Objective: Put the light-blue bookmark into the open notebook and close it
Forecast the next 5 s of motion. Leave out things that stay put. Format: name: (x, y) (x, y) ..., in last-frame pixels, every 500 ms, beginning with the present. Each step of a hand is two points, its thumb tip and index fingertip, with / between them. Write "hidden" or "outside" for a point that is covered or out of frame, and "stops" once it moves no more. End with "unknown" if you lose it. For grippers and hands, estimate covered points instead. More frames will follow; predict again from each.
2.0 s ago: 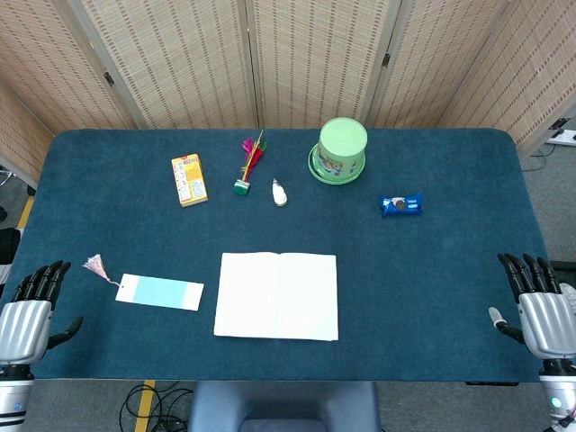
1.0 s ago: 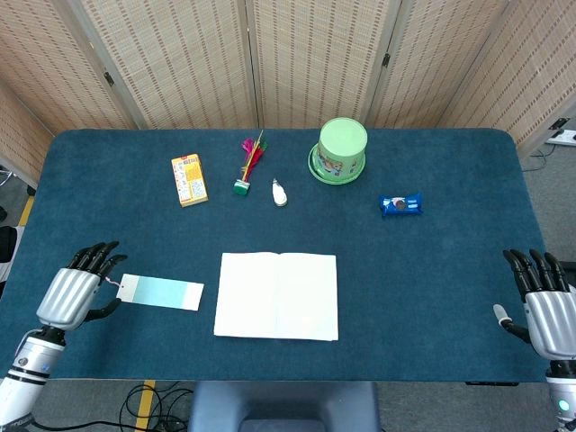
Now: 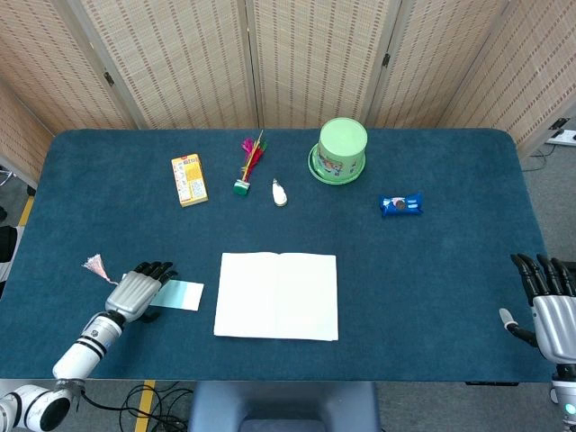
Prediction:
light-blue bookmark with pink tassel: (157, 292) (157, 292) (157, 292) (158, 292) (176, 281) (231, 271) (292, 277) (305, 260) (311, 286) (305, 300) (298, 295)
left robot hand: (159, 313)/(176, 274) (160, 311)/(173, 276) (161, 310)/(172, 276) (163, 309)/(174, 276) (175, 296)/(187, 264) (223, 285)/(246, 258) (284, 290)/(311, 266) (297, 273)/(325, 251) (305, 298)/(331, 283) (301, 309)/(327, 295) (283, 300)/(316, 281)
right robot hand: (502, 311)/(512, 256) (503, 311)/(514, 256) (505, 311)/(516, 256) (506, 311)/(517, 256) (508, 308)/(518, 252) (514, 309)/(527, 253) (519, 311)/(534, 255) (522, 311)/(536, 256) (523, 312)/(537, 257) (524, 314)/(539, 258) (520, 314)/(534, 258)

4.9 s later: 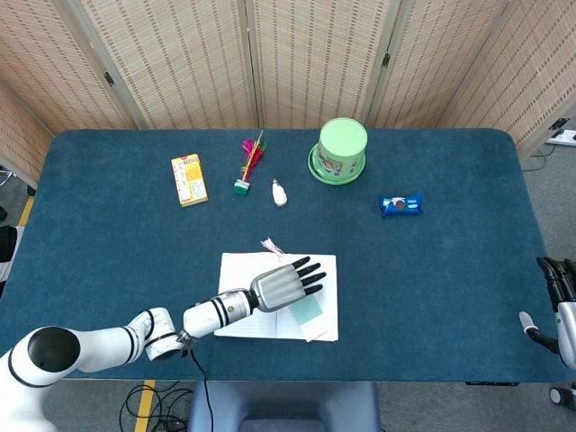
left robot hand: (290, 303)/(322, 287) (257, 289)/(292, 257) (188, 272)/(203, 224) (148, 275)/(152, 224) (141, 283)/(145, 233) (137, 286)/(141, 234) (135, 287)/(139, 236) (133, 289)/(135, 238) (130, 289)/(132, 238) (127, 290)/(129, 239) (123, 290)/(124, 239)
right robot hand: (523, 314)/(537, 258) (509, 314)/(519, 259) (463, 318)/(455, 266) (414, 327)/(393, 282) (378, 333)/(352, 299) (351, 330)/(324, 299) (335, 325)/(307, 296) (325, 333)/(295, 304) (312, 343)/(277, 311) (299, 345)/(261, 313) (290, 340)/(251, 306)

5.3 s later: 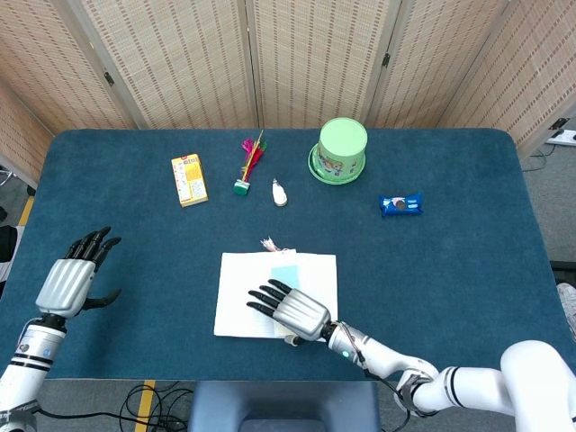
left robot hand: (121, 290)/(121, 239) (120, 292)/(121, 240) (120, 291)/(120, 240) (111, 293)/(109, 241) (107, 294)/(105, 243) (109, 294)/(107, 243) (113, 295)/(111, 243) (116, 295)/(115, 244) (115, 295)/(114, 244) (122, 295)/(124, 246) (149, 301)/(162, 261)
right robot hand: (287, 338)/(248, 304) (303, 344)/(264, 310) (299, 311)/(265, 283) (289, 285)/(255, 255) (290, 280)/(257, 250) (295, 279)/(263, 249) (301, 277)/(270, 247) (310, 276)/(281, 246) (306, 278)/(276, 247) (323, 267)/(293, 229) (397, 281)/(378, 233)

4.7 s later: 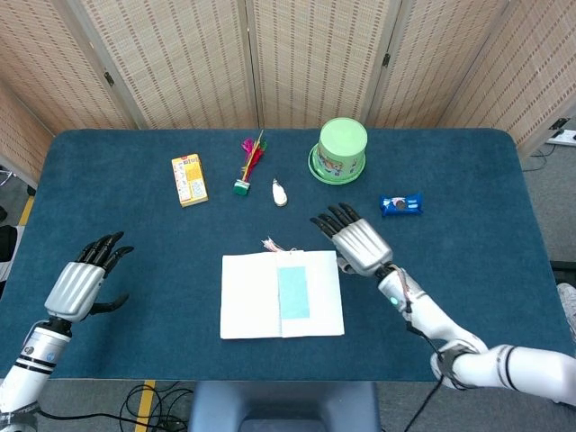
light-blue bookmark with pink tassel: (292, 291) (292, 291) (292, 291) (292, 291) (292, 291) (298, 289) (304, 287) (304, 287) (286, 293) (274, 299) (272, 300)
white notebook: (282, 294) (282, 294) (282, 294) (282, 294) (282, 294) (287, 293) (293, 292) (293, 291) (277, 294) (273, 299) (279, 300)
left robot hand: (128, 294)/(133, 248) (162, 305)/(180, 269) (184, 323)/(210, 288) (202, 333)/(232, 299) (217, 332)/(249, 299) (231, 331)/(260, 300) (240, 330)/(263, 305) (244, 325)/(257, 310) (230, 315)/(236, 305) (231, 317)/(239, 308) (244, 320)/(266, 308)
right robot hand: (339, 261)/(311, 220) (435, 294)/(422, 242) (459, 308)/(452, 253) (462, 311)/(457, 256) (466, 311)/(462, 256) (472, 312)/(470, 256) (478, 312)/(479, 255) (479, 311)/(480, 253) (474, 309)/(475, 253) (476, 312)/(477, 255) (480, 314)/(484, 257)

